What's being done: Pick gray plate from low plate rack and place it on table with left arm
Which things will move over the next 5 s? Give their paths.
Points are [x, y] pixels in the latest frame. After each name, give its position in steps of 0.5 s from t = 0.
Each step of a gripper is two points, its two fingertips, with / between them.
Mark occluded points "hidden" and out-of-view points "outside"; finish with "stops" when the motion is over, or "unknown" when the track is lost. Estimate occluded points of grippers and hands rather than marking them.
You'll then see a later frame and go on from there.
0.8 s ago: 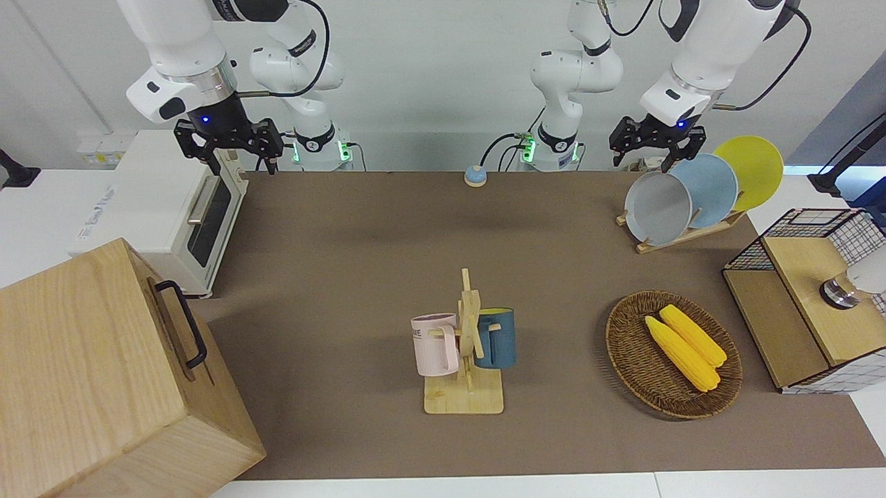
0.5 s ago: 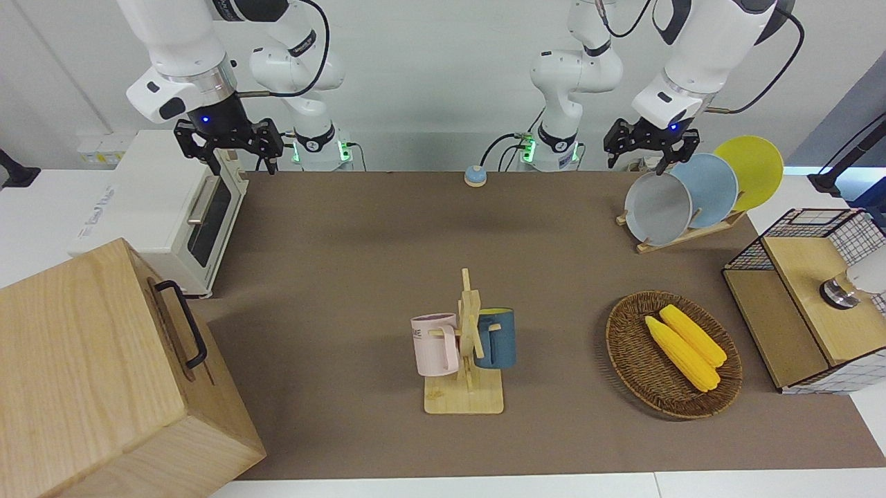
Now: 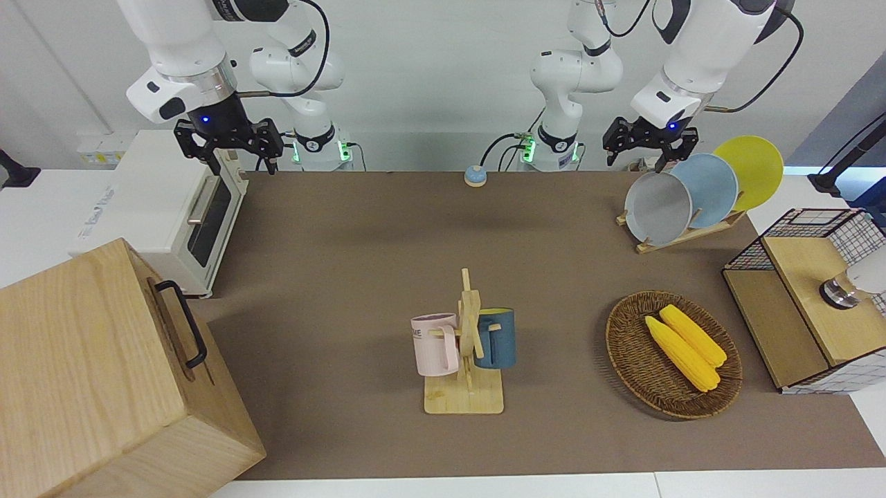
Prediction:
gray plate: [658, 208] [658, 208] [658, 208] [658, 208] [658, 208] [658, 208] [658, 208] [657, 207] [660, 200] [669, 186] [663, 175]
robot's left gripper: [611, 163]/[655, 169] [643, 163]/[689, 168] [683, 167]/[728, 171] [681, 180]/[723, 185] [673, 191]/[713, 196] [666, 197]/[704, 202] [663, 200]/[698, 205] [674, 204]/[681, 205] [673, 203]/[678, 204] [680, 189]/[685, 190] [692, 165]/[697, 165]

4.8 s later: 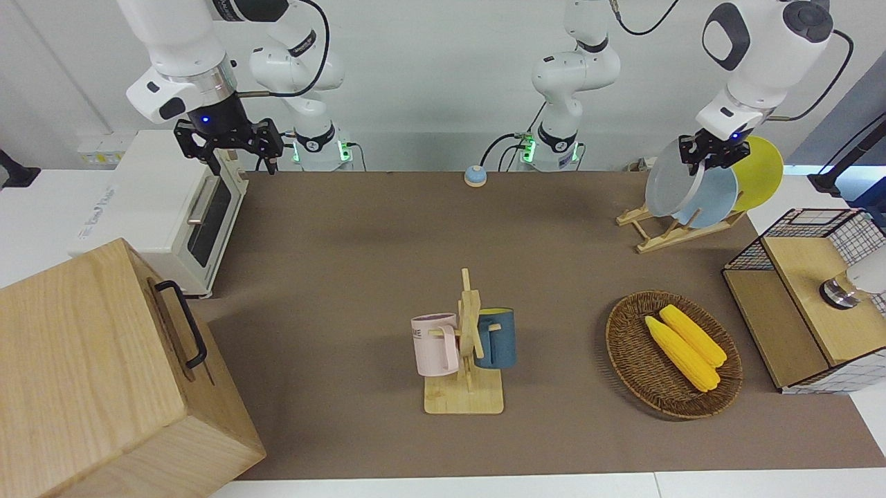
gray plate: [674, 177] [647, 172] [620, 167] [595, 172] [574, 188] [561, 207] [553, 218] [552, 221] [544, 227] stops
robot's left gripper: [692, 172]/[696, 173] [681, 163]/[686, 163] [642, 160]/[646, 161] [616, 166]/[620, 167] [591, 189]/[594, 190] [580, 207]/[583, 208] [570, 219]/[573, 219] [572, 222]/[575, 223] [562, 220]/[590, 227] [586, 213]/[620, 223] [624, 188]/[665, 194]

